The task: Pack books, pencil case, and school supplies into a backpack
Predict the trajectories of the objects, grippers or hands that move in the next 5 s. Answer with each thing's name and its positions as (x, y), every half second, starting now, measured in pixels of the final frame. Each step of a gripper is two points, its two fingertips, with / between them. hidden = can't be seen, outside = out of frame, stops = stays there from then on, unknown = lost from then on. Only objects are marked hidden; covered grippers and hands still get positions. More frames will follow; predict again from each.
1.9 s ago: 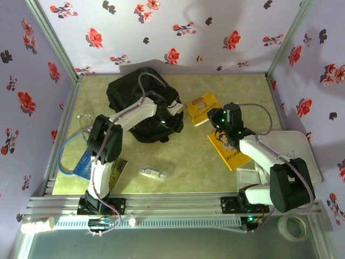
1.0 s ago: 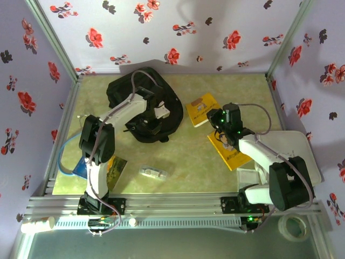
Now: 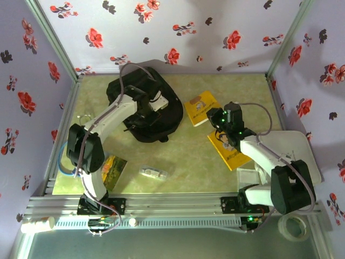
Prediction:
black backpack: (146, 105) (144, 105) (144, 105) (144, 105) (144, 105) (144, 105) (144, 105) (146, 105) (150, 105) (153, 105) (154, 107)
yellow book with cartoon figure: (203, 108) (198, 116) (197, 123) (197, 124) (197, 124) (197, 124) (197, 123) (193, 120) (185, 115) (177, 110) (171, 109)
left gripper: (155, 121)/(153, 123) (153, 119)/(150, 121) (162, 130)/(156, 134) (161, 132)/(155, 136) (161, 131)/(156, 134) (162, 132)/(157, 134) (160, 131)/(156, 133) (158, 127)/(155, 129) (156, 121)/(154, 123) (155, 115)/(152, 117) (155, 114)/(153, 116)
right gripper: (208, 112)/(209, 116) (207, 119)/(209, 123) (207, 125)/(209, 129) (207, 126)/(209, 130) (207, 126)/(209, 130) (207, 126)/(209, 130) (207, 125)/(209, 130) (202, 121)/(204, 126) (193, 115)/(195, 119) (184, 109)/(186, 113) (177, 107)/(179, 112)

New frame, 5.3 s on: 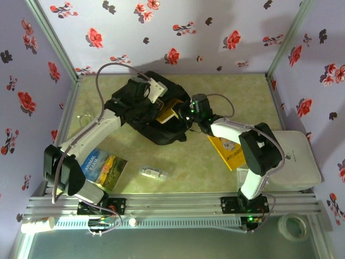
black backpack: (154, 108) (148, 103) (149, 104) (151, 106) (151, 109) stops
yellow book with cartoon figure: (168, 111) (169, 104) (165, 108) (163, 114) (162, 117) hidden hidden hidden hidden hidden hidden
yellow book with cartoon man: (231, 147) (231, 147) (231, 147) (231, 147) (231, 147) (227, 143) (223, 138) (219, 133) (217, 129) (218, 128) (219, 127)
left gripper: (156, 115)/(154, 118) (156, 115)/(153, 117) (155, 115)/(152, 117) (153, 117)/(151, 119) (149, 121)/(146, 123) (159, 115)/(156, 125) (178, 118)/(176, 128) (199, 123)/(197, 131) (211, 125)/(210, 132) (211, 124)/(209, 131) (211, 124)/(209, 129)
right gripper: (173, 108)/(175, 113) (173, 102)/(175, 106) (170, 104)/(173, 110) (176, 102)/(183, 113) (208, 126)/(214, 135) (212, 130)/(218, 140) (214, 129)/(220, 137) (218, 127)/(224, 134) (221, 125)/(226, 133) (222, 124)/(228, 132) (223, 124)/(229, 132)

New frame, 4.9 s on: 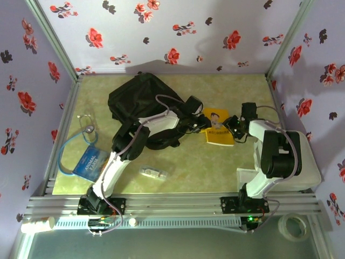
yellow book with cartoon man: (218, 127) (217, 121) (205, 105) (183, 87) (182, 85) (191, 87) (204, 92) (208, 99) (208, 100) (211, 103) (200, 115)
left gripper: (211, 124)/(208, 129) (209, 119)/(206, 123) (197, 105)/(195, 109) (177, 92)/(174, 96) (175, 89)/(173, 94) (172, 97)/(170, 105) (169, 113)/(165, 123) (171, 138)/(163, 144) (162, 136)/(158, 139) (155, 121)/(152, 123) (153, 115)/(150, 117)
right gripper: (223, 124)/(229, 132) (224, 119)/(231, 130) (220, 107)/(228, 122) (200, 99)/(204, 115) (191, 96)/(191, 110) (199, 99)/(200, 106) (210, 102)/(211, 107) (212, 107)/(214, 112) (213, 108)/(215, 113) (217, 111)/(219, 115) (208, 120)/(210, 125)

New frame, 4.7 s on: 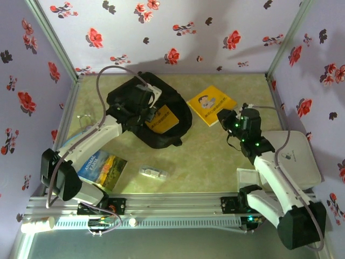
black backpack: (151, 110) (151, 108) (151, 108) (151, 108) (152, 109) (153, 110) (153, 110) (154, 110) (168, 105) (172, 103) (176, 102)
yellow book with cartoon man: (212, 105) (192, 121) (174, 114) (166, 114) (166, 116) (166, 116) (166, 116) (167, 116) hidden hidden hidden
left gripper: (152, 117)/(149, 119) (154, 114)/(151, 116) (155, 115)/(152, 117) (154, 115)/(152, 117) (160, 107)/(157, 117) (146, 107)/(145, 120) (129, 108)/(130, 123) (132, 114)/(129, 123) (150, 103)/(143, 114) (136, 121)/(129, 132) (122, 140)/(115, 149)
right gripper: (218, 113)/(220, 118) (201, 125)/(203, 129) (179, 115)/(181, 119) (169, 112)/(174, 120) (195, 107)/(202, 119) (203, 109)/(210, 121) (204, 112)/(211, 122) (204, 112)/(211, 123) (204, 112)/(211, 122) (195, 110)/(201, 120) (186, 108)/(192, 117)

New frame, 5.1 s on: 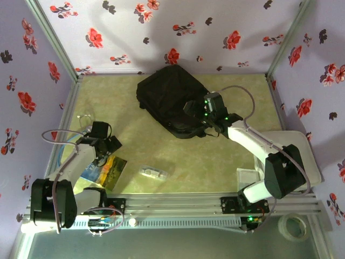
Animal Farm book: (100, 168) (115, 155) (129, 142) (129, 142) (129, 142) (130, 139) (130, 136) (130, 124) (135, 96) (149, 83) (156, 82)
left gripper: (120, 144)/(112, 153) (134, 134)/(127, 143) (149, 125)/(142, 133) (125, 128)/(118, 140) (124, 143)/(116, 154) (125, 139)/(119, 150) (127, 136)/(122, 146) (128, 128)/(124, 134) (134, 103)/(131, 108) (146, 90)/(143, 95) (151, 88)/(147, 99)
right gripper: (184, 107)/(190, 117) (183, 108)/(188, 117) (182, 109)/(187, 118) (145, 120)/(146, 129) (142, 132)/(143, 140) (143, 131)/(146, 140) (146, 130)/(148, 140) (151, 118)/(153, 129) (161, 100)/(166, 113) (165, 94)/(170, 109) (169, 91)/(172, 101)

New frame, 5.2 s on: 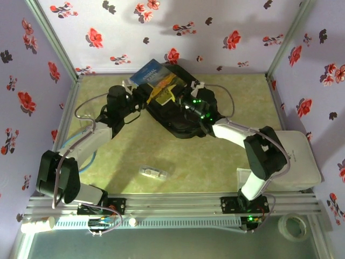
yellow book with cartoon figure: hidden hidden hidden hidden (187, 111) (182, 112) (179, 112) (181, 112) (181, 112) (181, 112) hidden
yellow book with cartoon man: hidden hidden hidden hidden (190, 109) (185, 110) (183, 111) (184, 111) (184, 111) (184, 111) hidden
Animal Farm book: (158, 82) (203, 92) (224, 100) (229, 105) (232, 106) (225, 107) (213, 110) (202, 112) (184, 109) stops
left gripper: (152, 88)/(148, 103) (181, 100)/(177, 112) (193, 109)/(190, 119) (196, 118)/(191, 124) (186, 118)/(183, 121) (178, 109)/(175, 112) (178, 104)/(175, 107) (181, 104)/(178, 107) (181, 104)/(178, 107) (176, 101)/(174, 106) (164, 90)/(166, 99)
right gripper: (172, 90)/(174, 97) (208, 101)/(210, 106) (224, 108)/(225, 113) (226, 113)/(228, 117) (229, 113)/(231, 118) (226, 115)/(228, 119) (218, 116)/(220, 120) (209, 116)/(211, 120) (193, 108)/(196, 114) (197, 108)/(204, 119) (211, 110)/(218, 121)

